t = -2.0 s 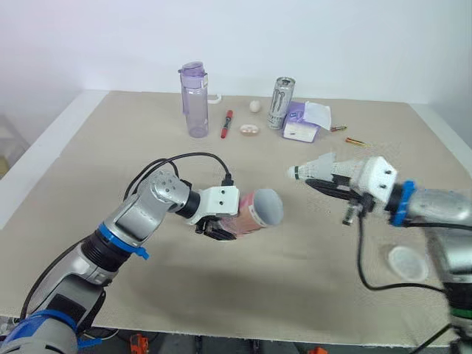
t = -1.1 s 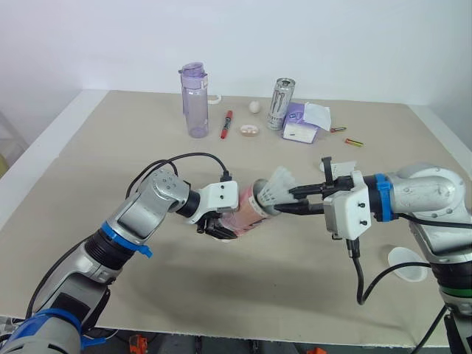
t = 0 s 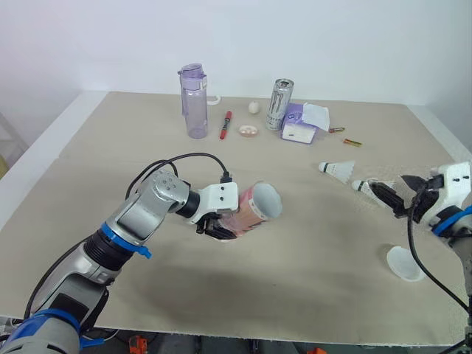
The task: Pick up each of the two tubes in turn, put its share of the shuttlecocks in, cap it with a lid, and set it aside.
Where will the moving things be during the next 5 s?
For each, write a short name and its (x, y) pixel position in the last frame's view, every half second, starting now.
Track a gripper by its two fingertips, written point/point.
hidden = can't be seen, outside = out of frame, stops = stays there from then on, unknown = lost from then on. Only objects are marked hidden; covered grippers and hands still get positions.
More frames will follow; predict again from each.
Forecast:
white shuttlecock: (372, 190) (372, 190) (373, 189) (374, 188) (347, 183) (302, 177) (277, 191) (259, 202) (256, 204) stops
round white lid: (407, 263) (403, 261) (403, 261) (403, 261) (403, 261) (403, 261) (403, 261) (403, 261) (403, 261) (402, 260) (398, 256)
right gripper: (368, 183)/(401, 176) (366, 190)/(395, 183) (356, 192)/(382, 190) (361, 191)/(374, 189) (339, 191)/(346, 187) (299, 192)/(307, 184) (279, 207)/(290, 194) (301, 181)/(318, 143) (331, 159)/(358, 142) (332, 167)/(358, 158) (321, 172)/(343, 167)

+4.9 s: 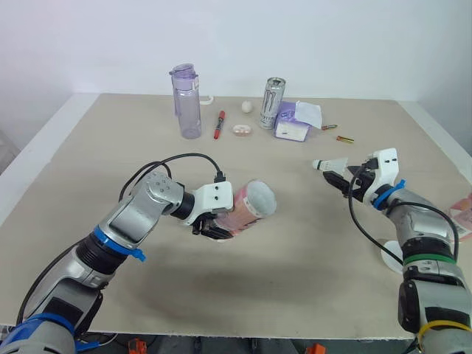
white shuttlecock: (331, 167) (331, 167) (328, 164) (323, 148) (292, 168) (271, 188) (261, 198) (262, 200) hidden hidden hidden
round white lid: (398, 256) (398, 256) (398, 256) (398, 256) (399, 256) (400, 257) (403, 258) (407, 262) hidden hidden hidden
right gripper: (323, 173)/(347, 167) (315, 171)/(332, 168) (319, 167)/(325, 165) (315, 159)/(320, 155) (289, 182)/(294, 174) (275, 202)/(274, 187) (283, 196)/(281, 160) (274, 191)/(272, 169) (259, 196)/(258, 192) (256, 200)/(255, 196) (253, 204)/(251, 201)

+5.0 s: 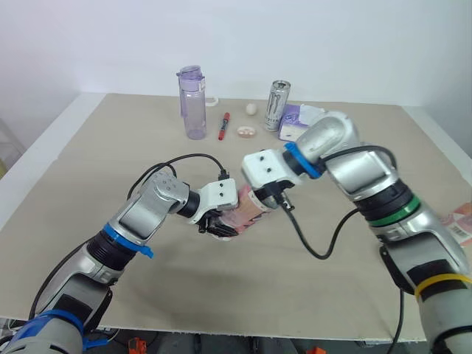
pink shuttlecock tube: (246, 209) (248, 206) (251, 209) (262, 221) stops
white shuttlecock: hidden (259, 195) (254, 193) (265, 209) (268, 211) (268, 211) (268, 211) (268, 211) (267, 210) (267, 210) hidden
round white lid: hidden (409, 263) (418, 273) (418, 273) (418, 273) (418, 273) (417, 272) (382, 242) (313, 201) (281, 206) (273, 207)
left gripper: (239, 234)/(241, 213) (240, 233)/(242, 211) (260, 235)/(253, 208) (270, 249)/(263, 219) stops
right gripper: (253, 204)/(251, 201) (281, 178)/(280, 173) (316, 190)/(316, 186) (339, 211)/(340, 207) (393, 244)/(403, 219) (404, 258)/(412, 234) (410, 263)/(415, 250) (375, 228)/(377, 224) (304, 183)/(304, 178) (266, 190)/(264, 186) (259, 193)/(257, 189)

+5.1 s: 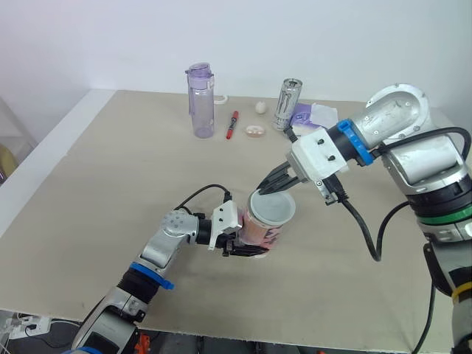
round white lid: (272, 206) (269, 206) (269, 205) (269, 204) (268, 205) (268, 206) (269, 206) (271, 206) (271, 209) (267, 210) (263, 210)
left gripper: (269, 250)/(263, 220) (269, 250)/(263, 220) (269, 250)/(263, 220) (269, 250)/(262, 220) (268, 250)/(262, 220) (267, 249)/(261, 220) (269, 249)/(263, 220) (264, 256)/(259, 220) (252, 257)/(249, 221) (242, 259)/(239, 222) (233, 261)/(230, 224)
right gripper: (259, 193)/(257, 189) (257, 192)/(254, 188) (258, 192)/(254, 185) (263, 194)/(254, 176) (260, 195)/(258, 190) (260, 204)/(257, 199) (278, 184)/(277, 180) (320, 198)/(321, 194) (297, 241)/(302, 210) (276, 245)/(282, 214) (255, 249)/(263, 219)

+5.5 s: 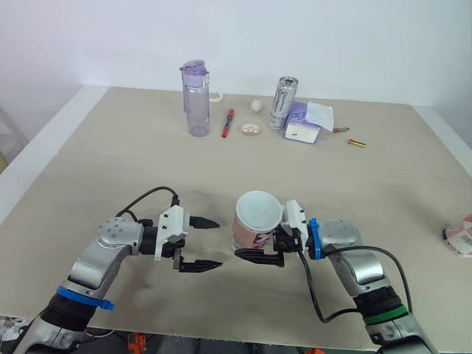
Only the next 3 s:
pink shuttlecock tube: (255, 223) (257, 222) (258, 221) (328, 212) (397, 204) (430, 203) (431, 205)
round white lid: (260, 210) (261, 208) (263, 206) (343, 196) (422, 185) (457, 184) (457, 185)
left gripper: (223, 263)/(221, 226) (222, 264)/(220, 226) (222, 265)/(219, 227) (228, 263)/(226, 225) (235, 262)/(232, 223) stops
right gripper: (235, 252)/(243, 223) (236, 247)/(245, 219) (237, 241)/(246, 216) (302, 225)/(320, 207) (367, 208)/(394, 198) (391, 207)/(425, 200) (389, 218)/(426, 210)

